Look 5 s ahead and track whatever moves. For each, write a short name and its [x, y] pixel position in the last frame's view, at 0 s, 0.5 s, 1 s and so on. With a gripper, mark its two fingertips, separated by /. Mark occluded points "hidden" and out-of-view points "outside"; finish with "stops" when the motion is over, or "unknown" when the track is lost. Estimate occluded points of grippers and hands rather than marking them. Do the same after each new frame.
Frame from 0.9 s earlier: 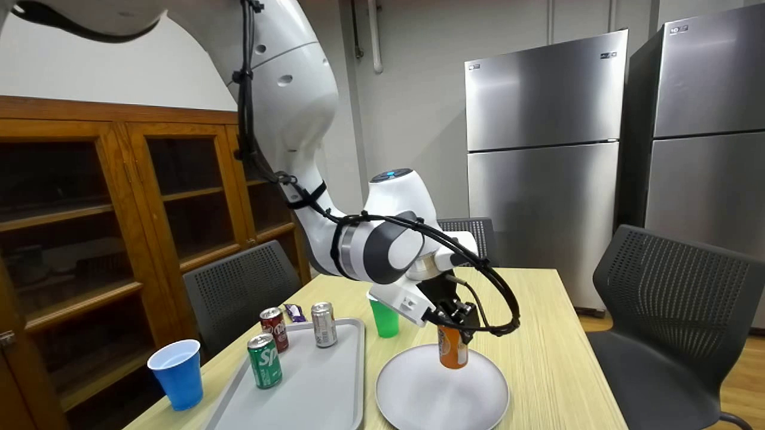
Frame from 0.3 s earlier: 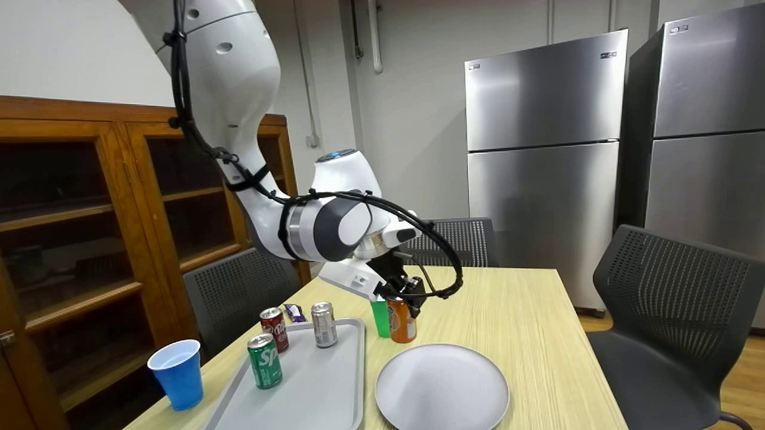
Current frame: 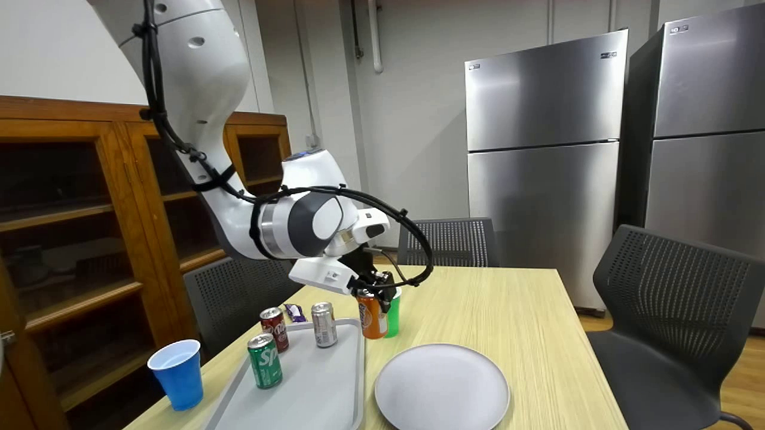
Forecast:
orange soda can: [373, 314] [334, 316] [307, 331] [310, 347] [313, 363] [315, 375] stops
gripper: [387, 309]/[365, 305] [347, 309]/[325, 308] [322, 323]/[299, 323] [316, 340]/[292, 340] [324, 357]/[300, 357] [330, 363]/[304, 364] [337, 353]/[299, 356] [336, 324]/[299, 328] [338, 304]/[301, 308] [337, 296]/[300, 300] [338, 292]/[300, 296]

